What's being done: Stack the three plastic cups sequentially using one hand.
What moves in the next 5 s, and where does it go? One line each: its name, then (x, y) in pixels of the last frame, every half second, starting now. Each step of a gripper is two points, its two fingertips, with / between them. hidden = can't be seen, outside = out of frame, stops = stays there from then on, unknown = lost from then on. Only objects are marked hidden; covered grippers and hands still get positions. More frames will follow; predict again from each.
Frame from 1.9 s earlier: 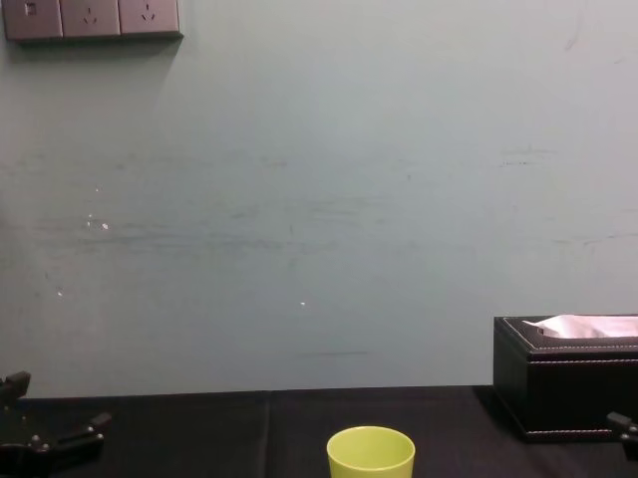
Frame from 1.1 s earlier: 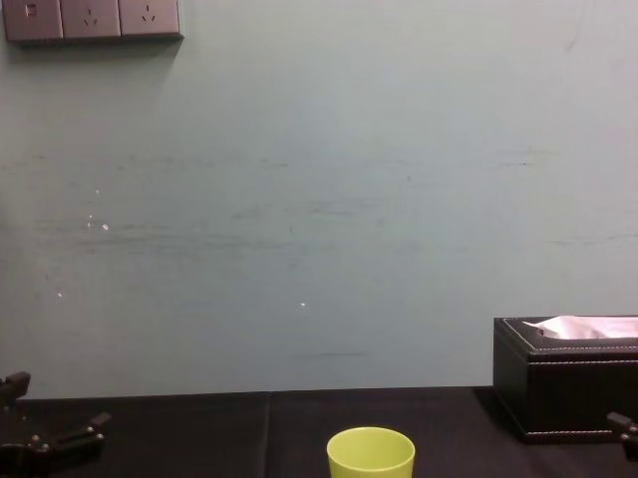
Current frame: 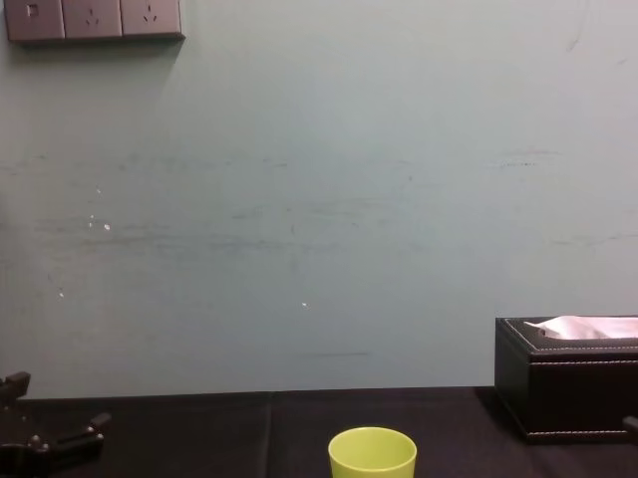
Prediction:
right gripper: (626, 423)/(636, 403) outside outside outside outside outside outside outside outside outside (486, 435)/(524, 404)

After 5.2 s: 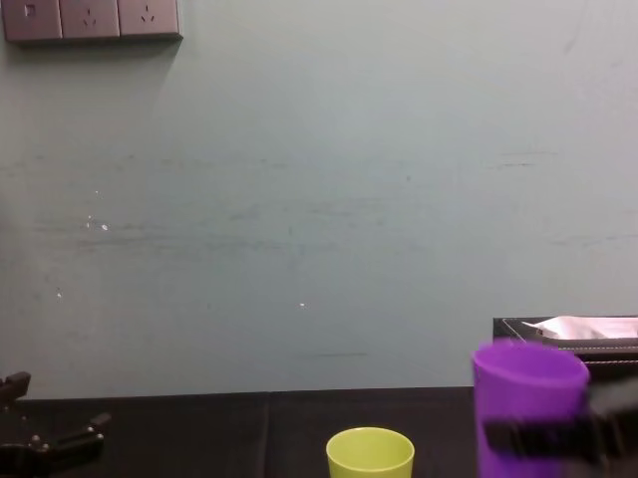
purple plastic cup: (527, 418) (435, 351) (409, 366) (383, 381) (368, 395) (369, 400) (368, 404) (368, 417) (371, 470) stops
right gripper: (486, 435)/(524, 404) (397, 361)/(434, 341) (372, 378)/(409, 356) (347, 394)/(385, 371) (333, 408)/(371, 385) (334, 414)/(372, 390) (333, 418)/(371, 394) (332, 419)/(375, 393) (328, 421)/(393, 389) (336, 411)/(401, 379) (390, 394)/(450, 351)

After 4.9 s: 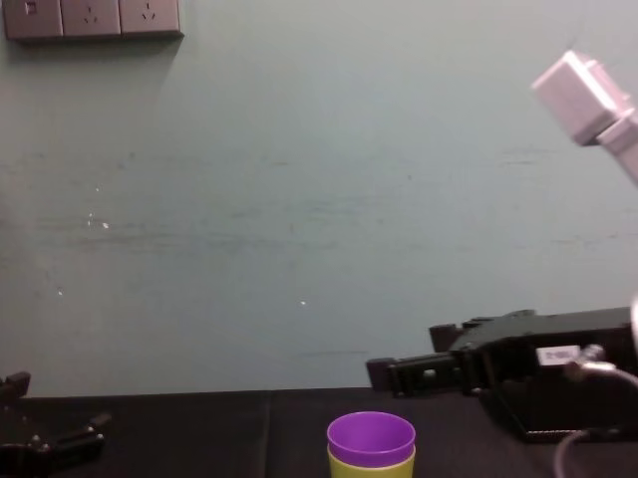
right gripper: (370, 375)/(433, 340) (471, 468)/(520, 394) outside outside outside outside outside outside outside outside outside

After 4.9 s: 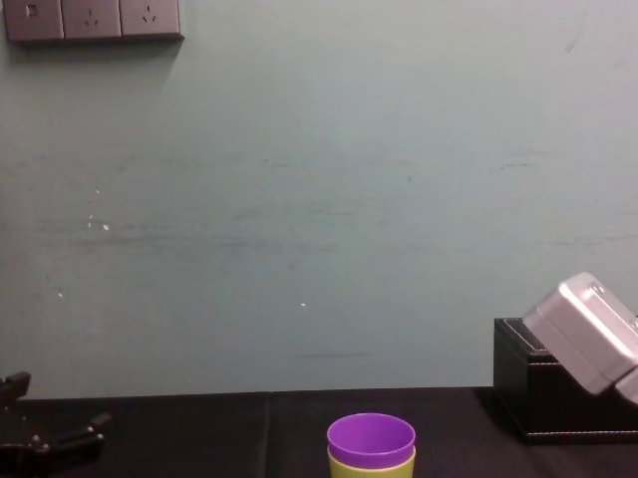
blue plastic cup: hidden hidden hidden hidden hidden (405, 474) (379, 378) (374, 353) (374, 346) (377, 361) (377, 370)
right gripper: outside outside outside outside outside outside (339, 394)/(377, 363) (340, 373)/(376, 348) (343, 364)/(377, 343) (346, 380)/(380, 356) (346, 389)/(380, 365)

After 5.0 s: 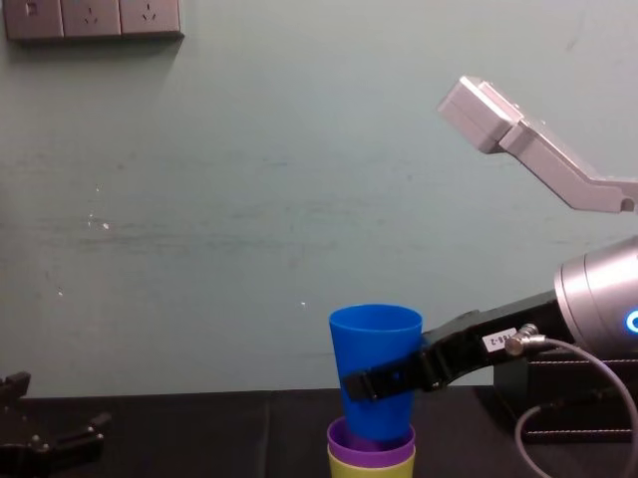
blue plastic cup: (377, 370) (376, 374) (371, 379) (368, 388) (369, 398) (370, 405) (370, 414) (371, 443) (371, 460) stops
right gripper: (346, 389)/(380, 365) (344, 392)/(378, 368) (338, 397)/(373, 373) (336, 407)/(371, 382) (338, 418)/(372, 392) (338, 425)/(373, 398) (337, 429)/(375, 400) (334, 432)/(383, 394) (343, 419)/(402, 378) (370, 382)/(436, 349) (403, 355)/(476, 327)

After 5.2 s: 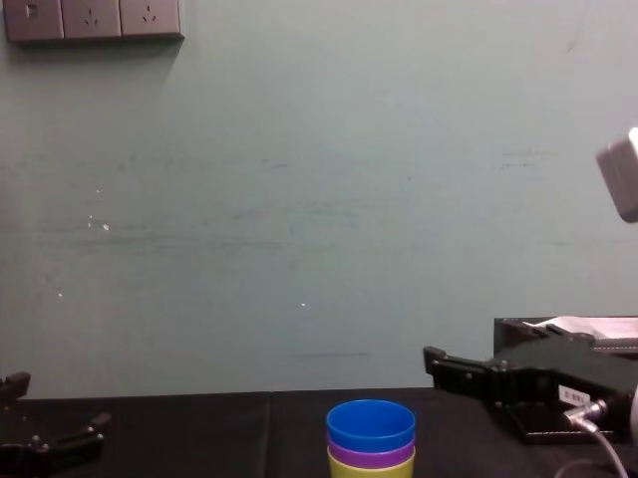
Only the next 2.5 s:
right gripper: (426, 360)/(501, 331) (465, 389)/(555, 369) (461, 450)/(549, 429) stops

